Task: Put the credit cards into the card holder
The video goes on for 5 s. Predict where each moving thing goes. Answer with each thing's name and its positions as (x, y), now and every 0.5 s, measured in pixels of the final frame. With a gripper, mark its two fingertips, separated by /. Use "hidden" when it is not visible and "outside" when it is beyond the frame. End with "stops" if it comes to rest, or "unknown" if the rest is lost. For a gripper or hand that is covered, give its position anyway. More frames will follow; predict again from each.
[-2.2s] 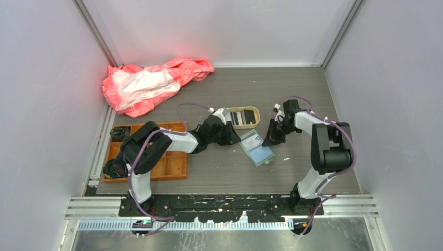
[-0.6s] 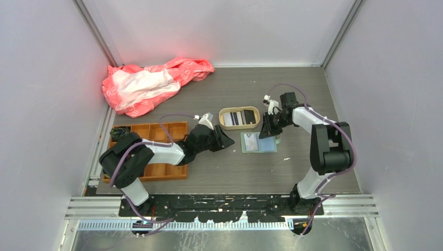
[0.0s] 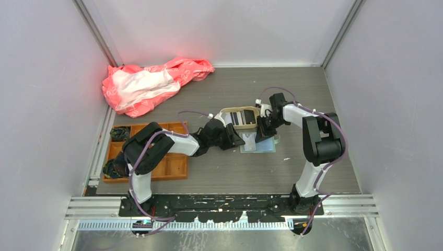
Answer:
green card holder: (258, 143) (256, 144) (251, 146) (239, 152) (246, 153) (253, 154) (259, 155) (258, 154) stops
robot's left gripper: (238, 145)/(244, 143) (243, 145)/(247, 143) (237, 146)/(238, 146) (228, 148)/(230, 148) (234, 151)/(240, 152) (247, 155)/(253, 155) (255, 156)/(263, 155) (258, 156)/(262, 155) (258, 155)/(264, 154) (250, 148)/(255, 148) (243, 142)/(248, 145)
robot's right gripper: (256, 142)/(256, 142) (254, 143)/(254, 143) (255, 139)/(256, 139) (256, 139)/(259, 139) (251, 148)/(253, 148) (250, 148)/(253, 148) (252, 147)/(255, 147) (262, 140)/(265, 140) (259, 141)/(259, 141) (259, 146)/(259, 146) (258, 147)/(259, 147)

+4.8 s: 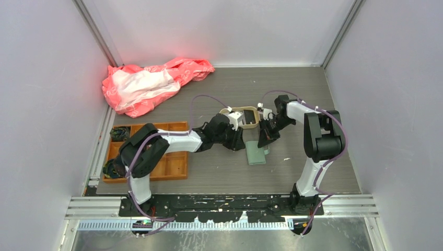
robot's left gripper: (240, 144)/(245, 146) (249, 142)/(252, 144) (250, 148)/(251, 148) (247, 151)/(247, 152) (248, 143)/(250, 144) (259, 151)/(260, 151) (258, 153)/(259, 154) stops
robot's right gripper: (258, 147)/(259, 147) (258, 146)/(259, 146) (259, 141)/(260, 141) (255, 134)/(262, 129) (264, 144)/(271, 139) (268, 147)/(272, 145) (269, 146)/(271, 145) (269, 144)/(270, 143) (269, 145)/(269, 145) (265, 151)/(265, 151) (265, 154)/(266, 153)

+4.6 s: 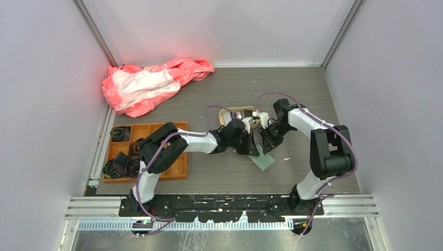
green card holder: (262, 157) (260, 157) (258, 157) (254, 159) (251, 163) stops
robot's left gripper: (259, 155)/(259, 155) (258, 155)/(259, 155) (252, 151)/(256, 152) (242, 146)/(245, 147) (240, 152)/(244, 153) (240, 159)/(244, 160) stops
robot's right gripper: (264, 153)/(264, 153) (265, 154)/(265, 154) (265, 150)/(265, 150) (256, 147)/(256, 147) (256, 155)/(256, 155) (255, 160)/(255, 158) (256, 159)/(256, 158) (255, 158)/(256, 153) (254, 154)/(255, 150) (254, 152)/(254, 152) (254, 154)/(254, 154)

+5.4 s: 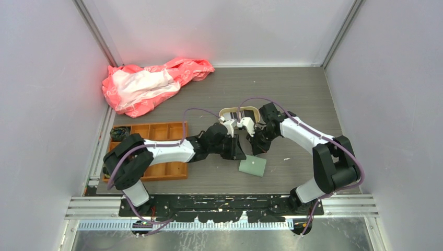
robot's right gripper: (254, 153)/(254, 153) (255, 154)/(255, 154) (252, 152)/(252, 152) (254, 164)/(255, 162) (255, 165)/(255, 162) (254, 160)/(255, 159) (254, 160)/(254, 160) (254, 165)/(254, 165) (254, 169)/(254, 169) stops

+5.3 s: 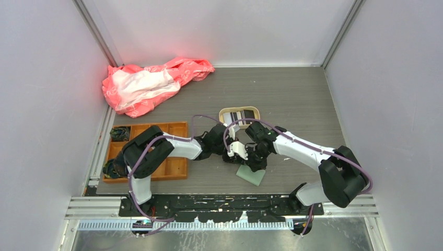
green card holder: (251, 173) (250, 174) (250, 174) (250, 174) (250, 174) (251, 174) (250, 174) (250, 173) (250, 173) (249, 172) (234, 165)
robot's left gripper: (246, 164)/(247, 164) (246, 164)/(246, 164) (246, 164)/(246, 164) (247, 164)/(247, 164) (251, 166)/(251, 166) (252, 168)/(252, 168) (245, 162)/(245, 162) (247, 157)/(247, 157) (239, 153)/(239, 153) (211, 133)/(215, 135) (199, 154)/(204, 153)
robot's right gripper: (253, 171)/(253, 171) (252, 171)/(252, 171) (252, 174)/(252, 174) (252, 174)/(252, 174) (253, 174)/(253, 174) (254, 175)/(254, 175) (253, 173)/(253, 173) (254, 173)/(254, 173) (252, 169)/(251, 165) (267, 182)/(267, 182) (242, 156)/(242, 154)

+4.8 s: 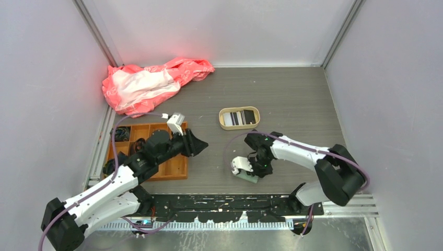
green card holder: (247, 172) (227, 161) stops
robot's left gripper: (202, 142)/(207, 143) (199, 155)/(204, 154) (211, 153)/(216, 158) (219, 147)/(225, 152) (219, 149)/(225, 154) (220, 151)/(225, 155) (224, 153)/(225, 153) (223, 157)/(223, 158) (224, 159)/(226, 160) (216, 151)/(221, 152) (216, 162)/(217, 161)
robot's right gripper: (261, 176)/(261, 176) (242, 149)/(241, 143) (238, 155)/(237, 144) (241, 149)/(241, 148) (240, 151)/(240, 150) (240, 152)/(240, 151) (240, 152)/(240, 152) (234, 156)/(235, 156) (236, 156)/(236, 155) (243, 153)/(234, 138) (228, 156)/(223, 149)

